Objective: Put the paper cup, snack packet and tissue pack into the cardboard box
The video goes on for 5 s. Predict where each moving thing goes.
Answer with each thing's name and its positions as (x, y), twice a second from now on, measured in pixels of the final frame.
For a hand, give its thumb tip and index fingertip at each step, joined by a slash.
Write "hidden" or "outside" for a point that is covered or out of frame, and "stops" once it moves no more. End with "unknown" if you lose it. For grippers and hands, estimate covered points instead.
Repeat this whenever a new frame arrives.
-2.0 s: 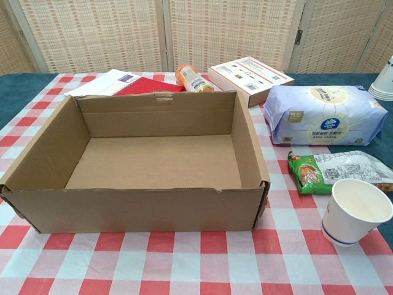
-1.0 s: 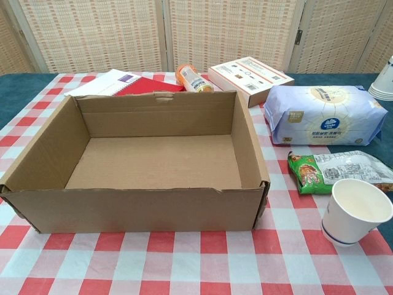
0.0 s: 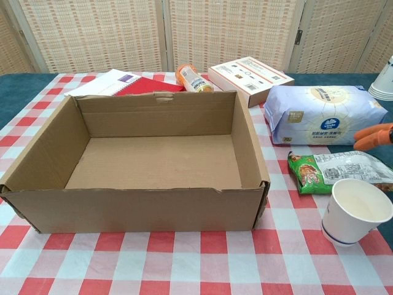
white paper cup: (355, 211) (355, 211) (355, 211) (355, 211) (355, 211) (354, 211) (356, 196) (363, 162) (333, 81) (235, 48) (157, 75)
robot hand with orange fingertips: (392, 212)/(354, 147) (392, 229)/(327, 162) (391, 243)/(315, 170) (376, 243)/(306, 176) (372, 239)/(314, 182) (364, 234)/(324, 191) (363, 218)/(334, 180) (372, 184)/(343, 145) (338, 103)/(310, 60) (237, 69)/(214, 23) (161, 93)/(138, 49)

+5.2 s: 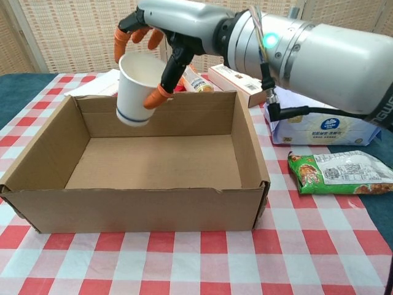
white paper cup: (140, 88) (146, 158) stops
green snack packet: (344, 173) (344, 173) (344, 173) (344, 173) (344, 173) (344, 173) (344, 173) (350, 180) (354, 171) (347, 123) (279, 58)
robot hand with orange fingertips: (145, 105)/(119, 61) (171, 95)/(127, 14) (302, 85)/(251, 8) (388, 143)/(333, 72) (392, 176)/(345, 115) (382, 193)/(341, 142) (365, 196)/(330, 153) (363, 197)/(346, 168) (360, 183)/(367, 164) (343, 133)/(366, 114) (269, 67)/(292, 40)

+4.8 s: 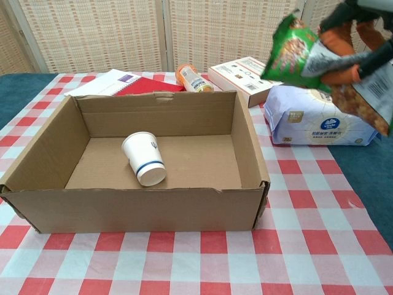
white paper cup: (144, 158) (144, 158) (130, 161) (125, 162) stops
green snack packet: (334, 69) (196, 42) (178, 134) (170, 171) stops
lavender tissue pack: (324, 115) (324, 115) (324, 115) (324, 115) (324, 115) (324, 115) (324, 115) (324, 115) (329, 114) (327, 70) (253, 32)
robot hand with orange fingertips: (322, 79)/(348, 54) (189, 48)/(208, 20) (172, 86)/(151, 25) (230, 84)/(191, 15) (315, 88)/(277, 28) (349, 99)/(315, 45) (340, 124)/(311, 77) (330, 133)/(304, 87) (325, 125)/(311, 85) (324, 84)/(310, 35) (254, 43)/(231, 6)

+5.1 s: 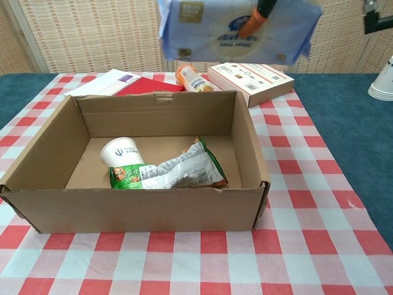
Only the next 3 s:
lavender tissue pack: (238, 25) (172, 45) (168, 82) (168, 132) stops
robot hand with orange fingertips: (239, 34)/(215, 0) (181, 66)/(154, 0) (181, 101)/(146, 28) (188, 87)/(136, 2) (368, 55)/(344, 0) outside outside

